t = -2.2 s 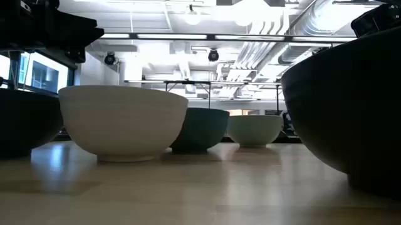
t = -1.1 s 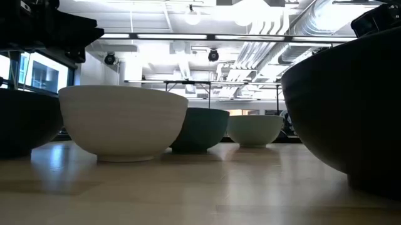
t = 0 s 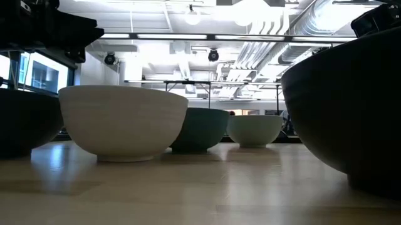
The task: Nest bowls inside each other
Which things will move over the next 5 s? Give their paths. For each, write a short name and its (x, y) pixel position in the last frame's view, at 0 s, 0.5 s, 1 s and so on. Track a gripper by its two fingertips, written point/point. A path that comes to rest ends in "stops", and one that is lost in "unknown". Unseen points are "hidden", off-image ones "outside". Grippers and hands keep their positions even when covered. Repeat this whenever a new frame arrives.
robot's left gripper: (106, 25)/(100, 18) (106, 25)/(100, 18) (106, 25)/(100, 18) (106, 25)/(100, 18) (106, 25)/(100, 18) (106, 23)/(99, 16) (104, 12)/outside (105, 12)/outside (107, 17)/(102, 4) (110, 12)/outside (114, 23)/(116, 14)
robot's right gripper: (321, 56)/(313, 60) (321, 56)/(313, 60) (315, 62)/(309, 62) (318, 53)/(313, 65) (316, 55)/(312, 66) (317, 54)/(313, 66) (316, 54)/(313, 66) (322, 48)/(319, 62) (316, 24)/(312, 37) (298, 26)/(299, 35) (280, 43)/(284, 48)

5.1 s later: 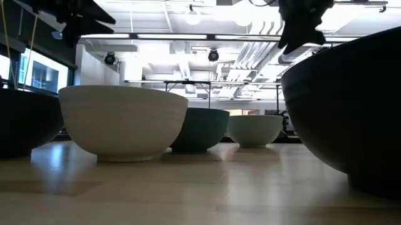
robot's left gripper: (116, 27)/(118, 19) (117, 35)/(118, 29) (112, 44)/(113, 39) (111, 45)/(112, 40) (111, 45)/(112, 40) (111, 45)/(112, 40) (111, 45)/(112, 40) (109, 48)/(110, 43) stops
robot's right gripper: (278, 48)/(282, 53) (284, 72)/(290, 75) (274, 94)/(281, 98) (272, 112)/(279, 115) (268, 115)/(276, 117) (271, 116)/(272, 116) (269, 116)/(274, 117) (266, 126)/(271, 127) (266, 123)/(271, 124) (266, 118)/(271, 120) (267, 119)/(269, 119)

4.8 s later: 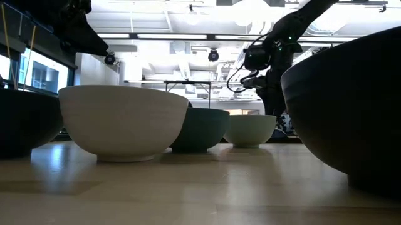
pale green bowl: (247, 131) (247, 131) (248, 126) (235, 103) (221, 86) (211, 86) (202, 90) (195, 95) (195, 102) (196, 109) (196, 115)
robot's right gripper: (267, 119)/(271, 120) (267, 119)/(267, 119) (266, 117)/(266, 117) (256, 94)/(256, 94) (244, 80)/(244, 80) (233, 76)/(233, 76) (221, 80)/(221, 80) (217, 84)/(217, 84) (218, 91)/(218, 91) (217, 93)/(217, 93) (218, 106)/(218, 106)

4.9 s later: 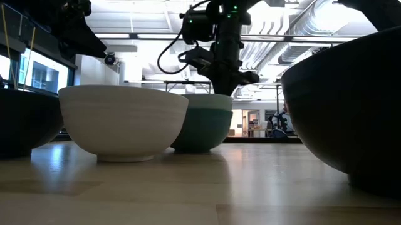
robot's left gripper: (107, 51)/(108, 45) (107, 51)/(108, 45) (108, 53)/(109, 48) (105, 87)/(110, 85) (109, 98)/(115, 94) (115, 96)/(122, 93) (118, 103)/(124, 101) (121, 106)/(127, 104) (121, 107)/(126, 105) (123, 112)/(129, 111) (125, 112)/(125, 112)
robot's right gripper: (219, 105)/(219, 105) (218, 106)/(219, 106) (219, 95)/(223, 97) (208, 61)/(212, 63) (217, 16)/(219, 20) outside outside stops

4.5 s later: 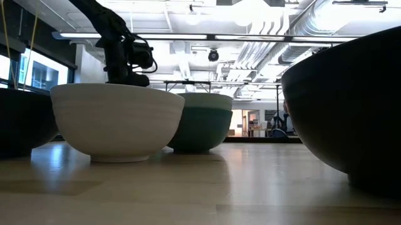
turquoise bowl: hidden hidden hidden hidden hidden (195, 54) (196, 82) (195, 99) (193, 101) (192, 104) (197, 105)
robot's left gripper: (123, 112)/(129, 111) (125, 112)/(125, 112) (135, 102)/(135, 102) (149, 79)/(149, 79) (162, 65)/(162, 65) (179, 57)/(179, 57) (179, 85)/(179, 85) (177, 91)/(177, 91) (175, 91)/(175, 91) (173, 92)/(173, 92) (180, 90)/(184, 87)

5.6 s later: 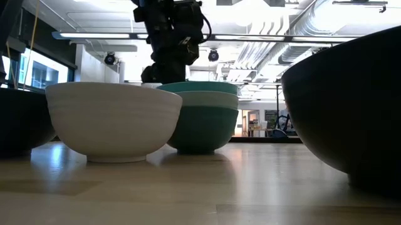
robot's left gripper: (179, 88)/(184, 83) (171, 69)/(175, 64) (192, 37)/(195, 30) (196, 11)/(195, 0) (166, 26)/(165, 17) outside outside outside outside outside outside
robot's right gripper: outside outside outside outside (354, 36)/(350, 41) (373, 58)/(371, 63) (384, 85)/(382, 88) (386, 96)/(385, 99) (386, 100)/(386, 102) (385, 99)/(386, 103) (390, 111)/(390, 113)

